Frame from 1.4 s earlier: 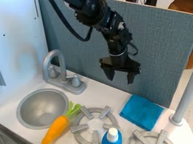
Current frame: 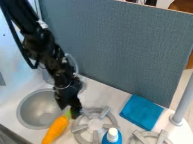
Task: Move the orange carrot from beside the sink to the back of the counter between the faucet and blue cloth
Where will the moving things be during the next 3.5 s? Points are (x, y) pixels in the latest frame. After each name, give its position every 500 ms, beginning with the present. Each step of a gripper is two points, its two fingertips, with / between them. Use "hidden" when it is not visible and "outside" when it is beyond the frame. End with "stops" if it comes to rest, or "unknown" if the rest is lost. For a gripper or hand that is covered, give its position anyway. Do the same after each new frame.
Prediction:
orange toy carrot: (60, 125) (60, 126) (62, 125) (65, 122) (75, 111) (92, 94) (104, 89) (106, 90)
black robot gripper: (62, 109)/(75, 118) (52, 117)/(64, 126) (49, 122)/(60, 131) (56, 122)/(66, 128) (69, 111)/(80, 116) (87, 94)/(94, 100) (98, 90)/(103, 96) (99, 90)/(103, 96)

